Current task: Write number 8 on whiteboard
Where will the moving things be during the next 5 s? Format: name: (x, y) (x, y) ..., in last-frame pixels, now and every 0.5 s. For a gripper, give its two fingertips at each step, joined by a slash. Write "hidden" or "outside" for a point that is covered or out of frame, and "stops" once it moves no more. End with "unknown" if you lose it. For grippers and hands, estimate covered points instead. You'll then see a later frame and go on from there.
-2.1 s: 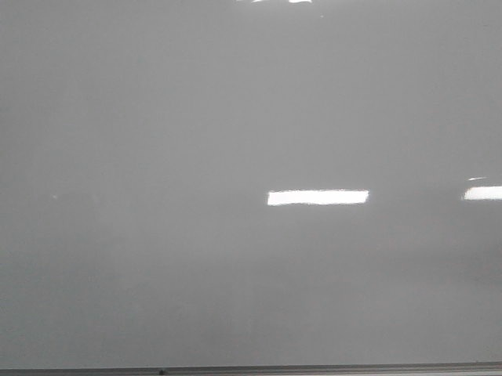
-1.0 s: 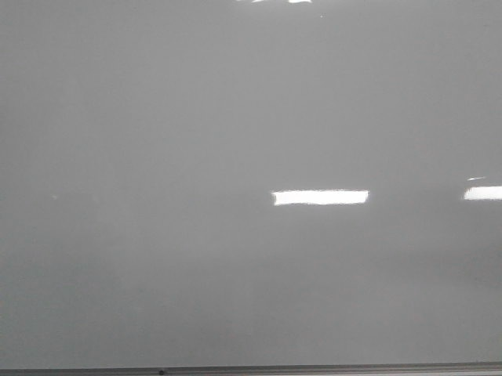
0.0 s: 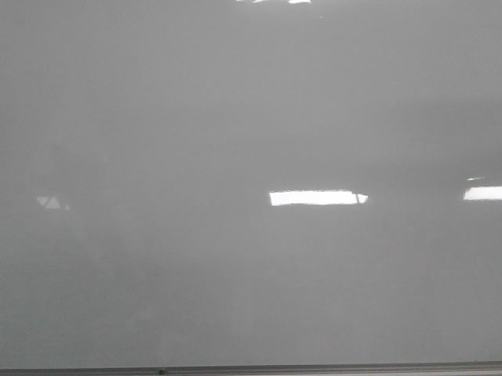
whiteboard marker with red attachment: hidden hidden hidden hidden hidden hidden (59, 78) (63, 88) (69, 106) (142, 101) (234, 90)
robot's left gripper: outside outside outside outside outside outside (21, 140)/(29, 143) (118, 132)/(114, 143) (134, 127)/(130, 138) (139, 118)/(135, 132) (148, 23)/(151, 30)
robot's right gripper: outside outside outside outside outside outside outside outside (52, 19)/(137, 40) (78, 36)/(111, 40) (252, 57)/(264, 57)

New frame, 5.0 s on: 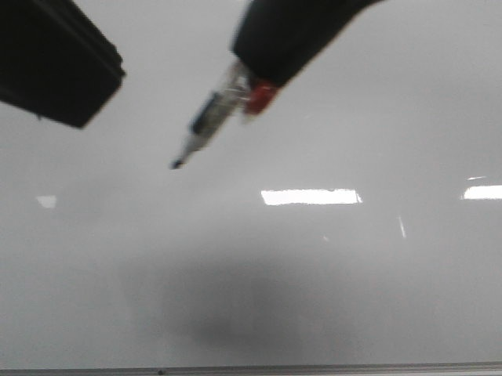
whiteboard marker with red attachment: (234, 90) (314, 70) (255, 52) (218, 76) (212, 125) (206, 173) (222, 114) (224, 61) (209, 26) (189, 5) (104, 0)
robot's left gripper: (148, 23)/(151, 30) outside outside outside outside outside outside outside outside outside outside
robot's right gripper: (252, 57)/(264, 57) (346, 42)/(359, 46) (263, 7)/(275, 12) (202, 63)/(214, 66) (267, 92)/(278, 95) (213, 157)/(226, 157) (197, 106)/(210, 108) (261, 25)/(273, 29) (204, 44)/(217, 47) outside outside

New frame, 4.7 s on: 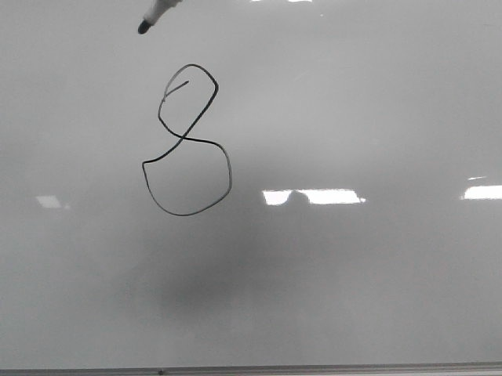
whiteboard marker with red attachment: (187, 0) (48, 0) hidden (55, 4) hidden hidden hidden hidden hidden hidden hidden
robot's left gripper: outside outside outside outside (50, 78)/(59, 80) outside outside outside outside outside outside

